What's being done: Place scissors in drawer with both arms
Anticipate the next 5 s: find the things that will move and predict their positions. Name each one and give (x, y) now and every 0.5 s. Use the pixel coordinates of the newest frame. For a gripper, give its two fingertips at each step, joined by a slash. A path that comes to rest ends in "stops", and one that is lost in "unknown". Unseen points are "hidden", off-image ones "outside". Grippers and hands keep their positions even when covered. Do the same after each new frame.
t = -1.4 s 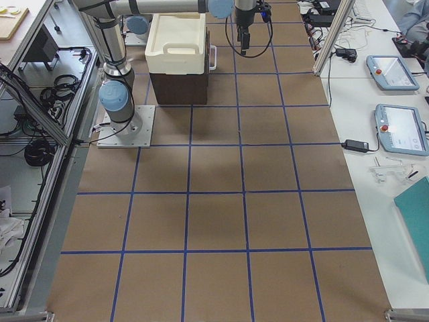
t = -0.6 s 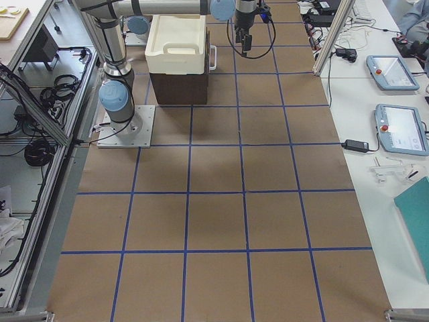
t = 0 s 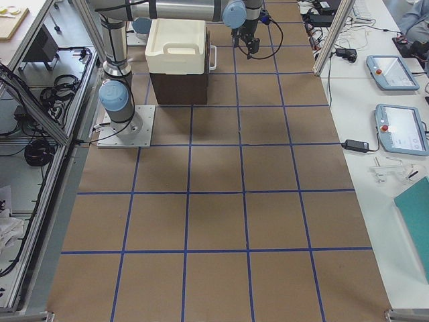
robot's left gripper: outside outside outside outside outside (249, 6)/(237, 5) (250, 9)/(238, 9) (250, 12)/(238, 11) (250, 13)/(239, 12) (247, 13)/(242, 12) (248, 10)/(244, 10)
robot's right gripper: (236, 48)/(248, 58) (233, 50)/(248, 59) (226, 48)/(241, 57) (223, 51)/(238, 60) (222, 55)/(238, 59) (218, 57)/(233, 60) (215, 57)/(230, 60) (213, 57)/(228, 61) (212, 58)/(227, 63) (214, 58)/(229, 63) (217, 58)/(232, 62)

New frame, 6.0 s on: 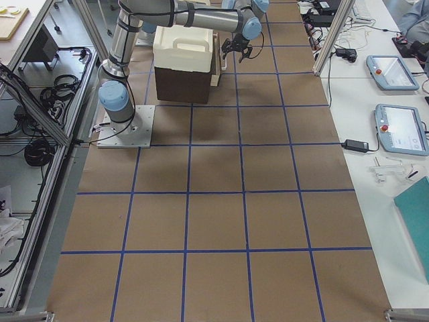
wooden drawer with white handle: (202, 59) (207, 59) (211, 60) (215, 60) (218, 61) (221, 61) stops
robot's left gripper: outside outside outside outside outside outside outside outside outside outside (248, 8)/(242, 7)
robot's right gripper: (224, 59)/(239, 63) (227, 60)/(242, 63) (232, 59)/(247, 62) (236, 60)/(251, 62) (240, 61)/(255, 62) (243, 60)/(259, 61) (245, 60)/(260, 62) (246, 61)/(262, 62) (246, 57)/(262, 59) (248, 47)/(266, 50) (235, 35)/(253, 40)

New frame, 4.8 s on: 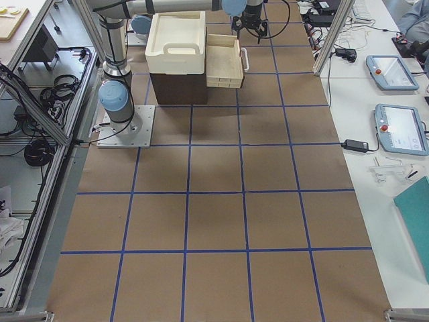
orange-handled scissors: hidden hidden hidden (224, 37) (223, 41) (222, 45) (222, 50) (223, 53) stops
robot's left gripper: (247, 5)/(242, 4) (245, 15)/(240, 15) (235, 28)/(229, 27) (226, 39)/(221, 37) (224, 44)/(218, 42) (224, 46)/(219, 45) (226, 47)/(218, 46) (233, 37)/(219, 36) (239, 11)/(227, 16) outside outside
robot's right gripper: (239, 39)/(258, 43) (226, 28)/(242, 37) (221, 29)/(235, 39) (220, 27)/(228, 40) (223, 27)/(224, 40) (224, 30)/(224, 42) (225, 28)/(226, 40) stops

